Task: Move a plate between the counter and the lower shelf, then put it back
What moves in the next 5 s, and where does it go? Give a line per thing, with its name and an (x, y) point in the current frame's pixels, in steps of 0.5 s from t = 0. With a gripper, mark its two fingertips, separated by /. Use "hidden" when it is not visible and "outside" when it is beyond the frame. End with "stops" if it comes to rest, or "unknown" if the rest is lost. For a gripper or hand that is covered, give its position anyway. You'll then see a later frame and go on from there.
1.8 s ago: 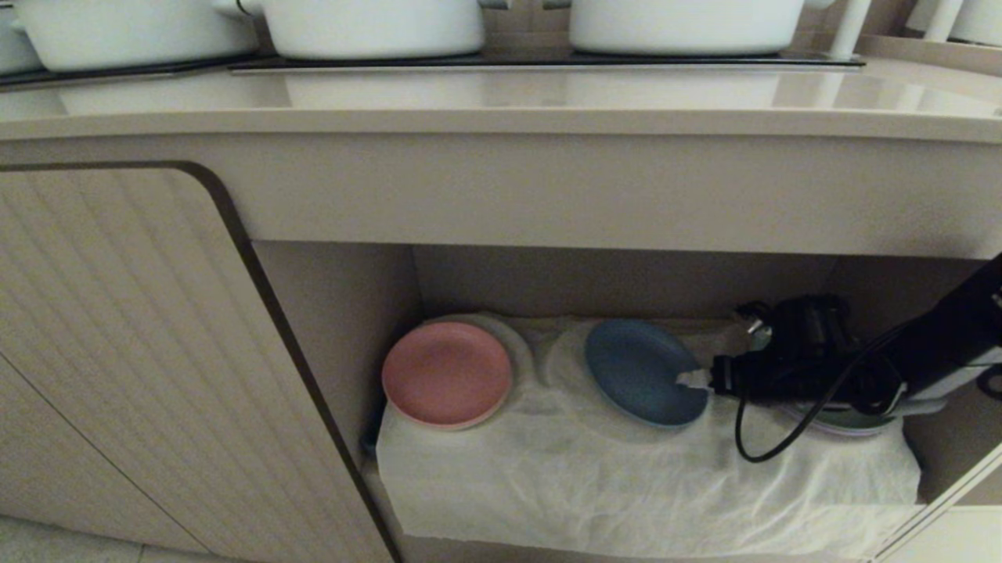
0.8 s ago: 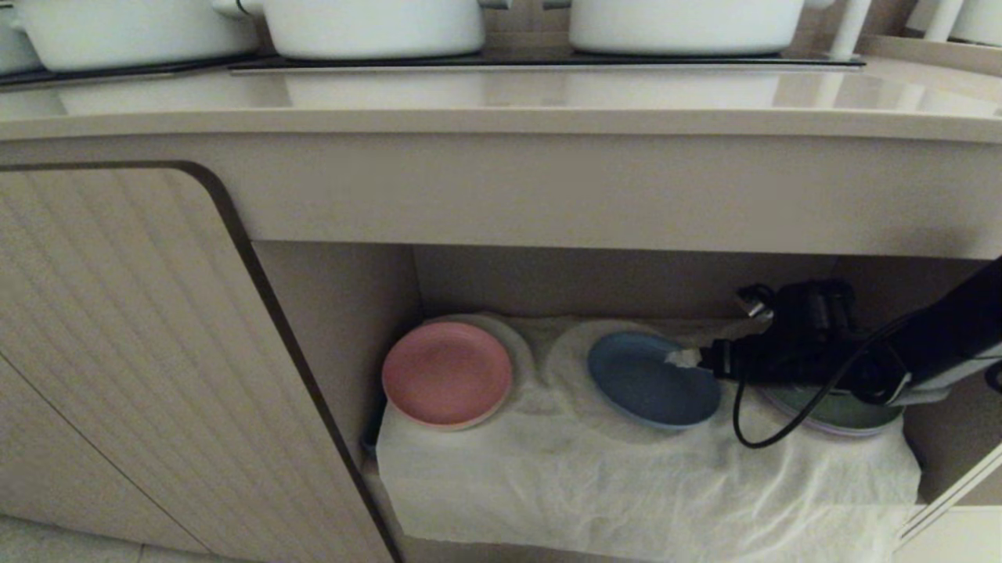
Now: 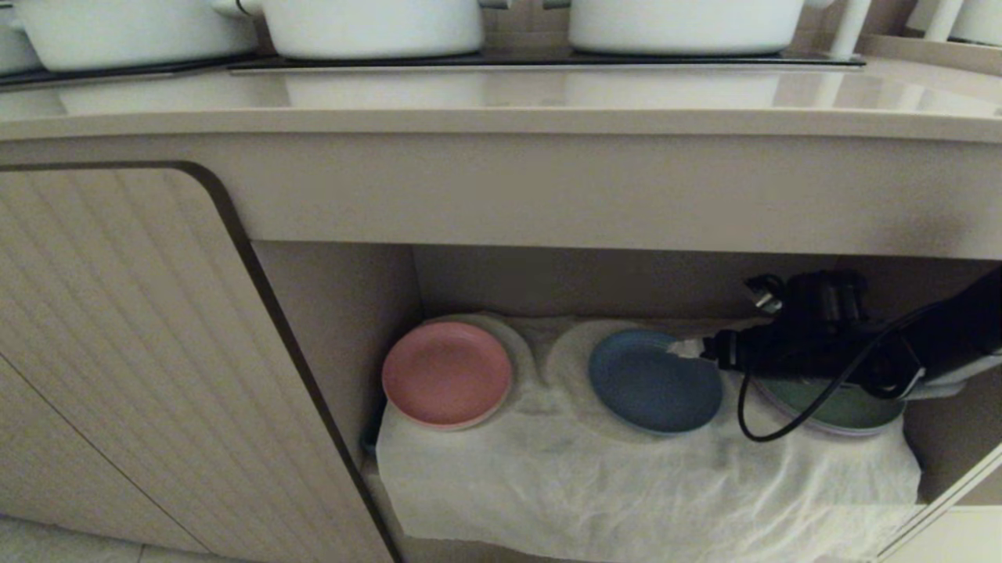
blue plate: (656, 380) (657, 367) (657, 354) (649, 371) (646, 375) (644, 375) stops
robot's right gripper: (671, 351)/(710, 361) (674, 359)/(716, 370) (676, 369)/(719, 380) (675, 363)/(719, 374) (675, 365)/(719, 376) (666, 372)/(710, 382) (659, 379)/(702, 388) (659, 380)/(702, 389) (661, 382)/(706, 391) (661, 384)/(707, 393) (668, 391)/(703, 396)

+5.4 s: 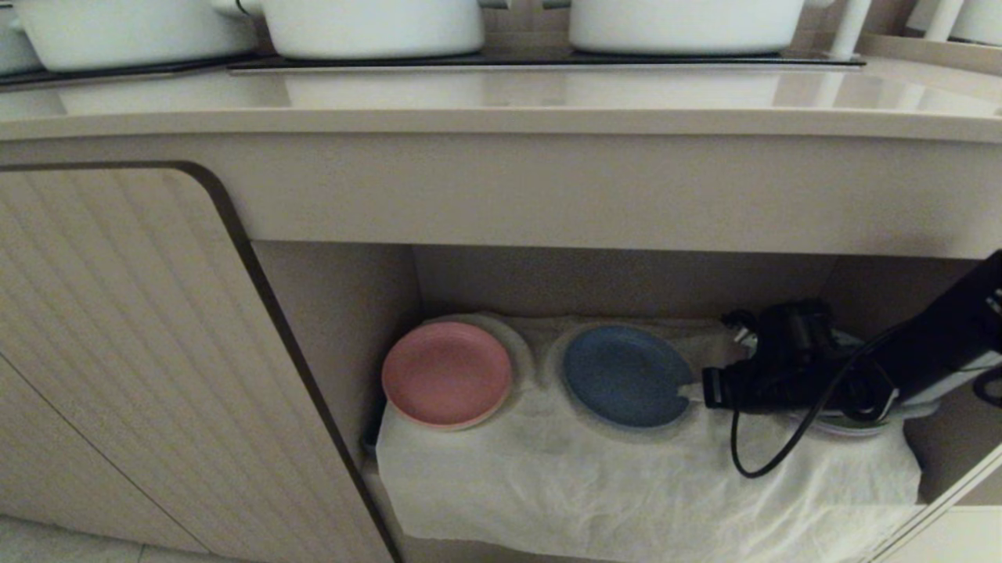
blue plate: (628, 377) (632, 396) (637, 408) (641, 419) (646, 428) (654, 442) (668, 467) (686, 485) (711, 508) (752, 535) (775, 560)
robot's right gripper: (681, 396)/(689, 397) (684, 396)/(687, 396) (687, 399)/(689, 399) (692, 404)/(694, 404) (698, 405)/(700, 405) (708, 416)/(711, 417) (723, 437)/(726, 437) (744, 455)/(747, 455) (772, 476)/(775, 477) (821, 508)/(825, 508) (862, 543)/(866, 543)

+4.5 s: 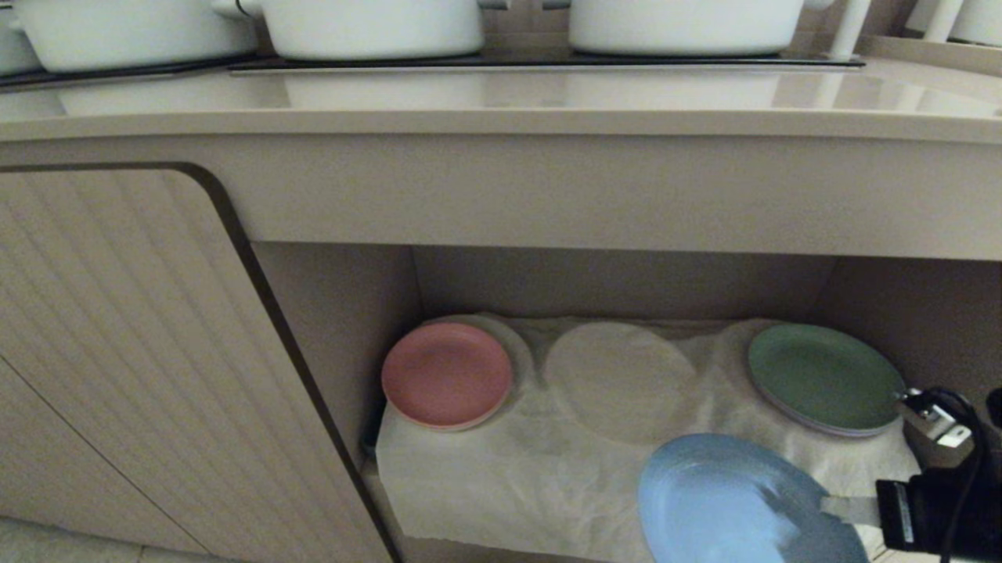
blue plate: (755, 536) (777, 561) (787, 561) (796, 561) stops
robot's right gripper: (825, 511)/(828, 511) (865, 545)/(869, 546) outside outside outside outside stops

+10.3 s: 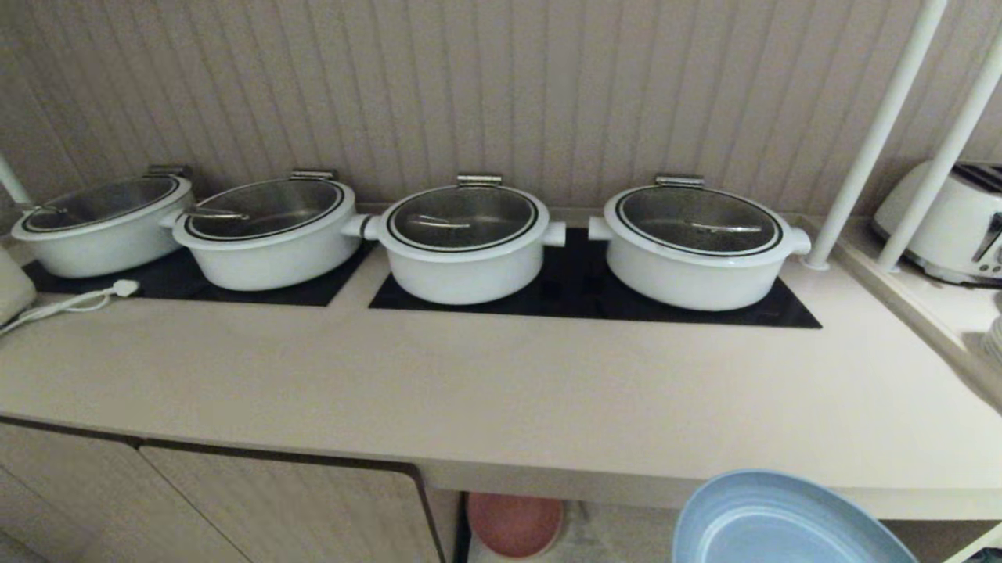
blue plate: (798, 561) (797, 561) (797, 561) (796, 561) (797, 561) (796, 561) (791, 551) (773, 509) (727, 449) (652, 392) (593, 350)
robot's right gripper: outside outside outside outside outside outside (903, 560)/(907, 561) (871, 494)/(875, 495) (806, 421)/(810, 422) (716, 350)/(719, 351) (649, 340)/(652, 341)

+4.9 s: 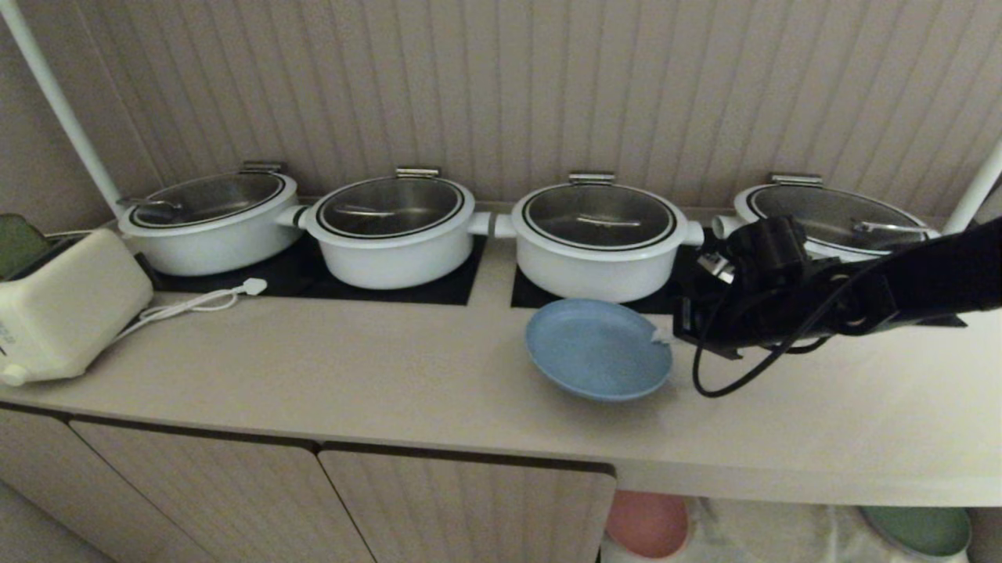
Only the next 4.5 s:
blue plate: (598, 350) (579, 348) (561, 346) (561, 353) (562, 359) (562, 366) stops
robot's right gripper: (658, 340)/(661, 341) (628, 327)/(630, 328) (616, 333)/(619, 334) (612, 340)/(614, 341) (612, 347)/(615, 348) (616, 350)/(619, 350) (615, 352)/(618, 353) (613, 352)/(619, 354) (599, 346)/(632, 354) (598, 343)/(642, 352)

